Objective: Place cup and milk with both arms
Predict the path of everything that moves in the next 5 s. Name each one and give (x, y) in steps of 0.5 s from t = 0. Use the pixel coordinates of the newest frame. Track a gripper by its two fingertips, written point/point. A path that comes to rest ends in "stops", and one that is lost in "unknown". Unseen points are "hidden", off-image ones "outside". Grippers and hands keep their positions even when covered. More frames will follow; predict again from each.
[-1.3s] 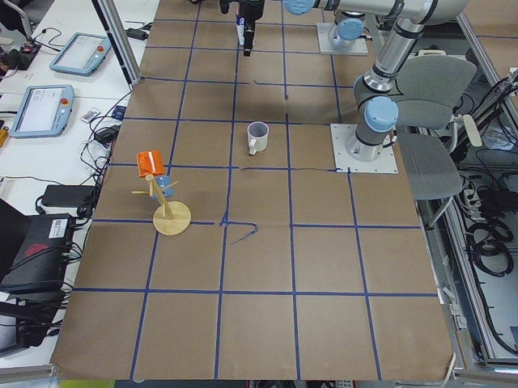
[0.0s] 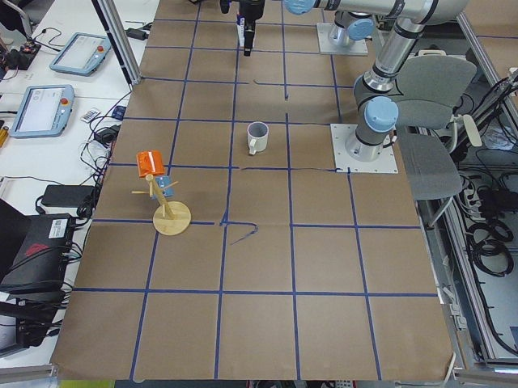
white mug: (257, 137) (257, 137) (257, 137) (257, 137) (257, 137) (254, 135) (250, 132) (241, 121) (223, 96) (208, 75) (205, 75)
blue and white milk carton: (246, 24) (246, 24) (246, 24) (246, 24) (246, 24) (246, 24) (246, 24) (246, 24) (244, 19) (241, 14) hidden
right gripper: (247, 56)/(247, 51) (247, 56)/(247, 51) (249, 65)/(249, 60) (253, 82)/(253, 76) (260, 120)/(260, 114) (257, 127)/(257, 122) (251, 124)/(251, 120) (240, 113)/(240, 109) (222, 87)/(222, 83) (207, 67)/(207, 63) (203, 65)/(203, 61)

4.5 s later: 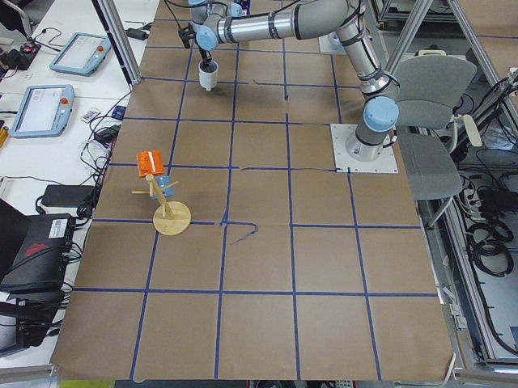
blue and white milk carton: (241, 14) hidden hidden hidden (202, 42) (202, 53) stops
right gripper: (207, 66)/(207, 63) (203, 64)/(203, 61) (198, 63)/(198, 58) (210, 63)/(210, 58) (228, 65)/(228, 60) (249, 62)/(249, 57) (249, 60)/(249, 55) stops
left gripper: outside outside (215, 10)/(215, 6) (210, 16)/(210, 13) (203, 25)/(203, 21) (203, 31)/(203, 26) (202, 25)/(202, 21) (201, 18)/(201, 14) (200, 12)/(200, 8) outside outside

